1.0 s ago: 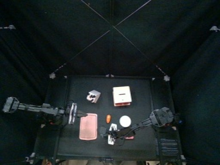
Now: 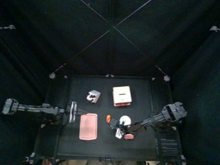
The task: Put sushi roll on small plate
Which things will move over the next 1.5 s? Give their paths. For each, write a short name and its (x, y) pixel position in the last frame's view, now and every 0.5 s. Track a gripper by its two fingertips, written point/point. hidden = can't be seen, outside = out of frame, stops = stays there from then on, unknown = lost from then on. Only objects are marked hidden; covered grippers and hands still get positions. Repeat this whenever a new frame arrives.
sushi roll: (120, 126) (126, 122) stops
right gripper: (118, 128)/(120, 124) (124, 124)/(127, 121) stops

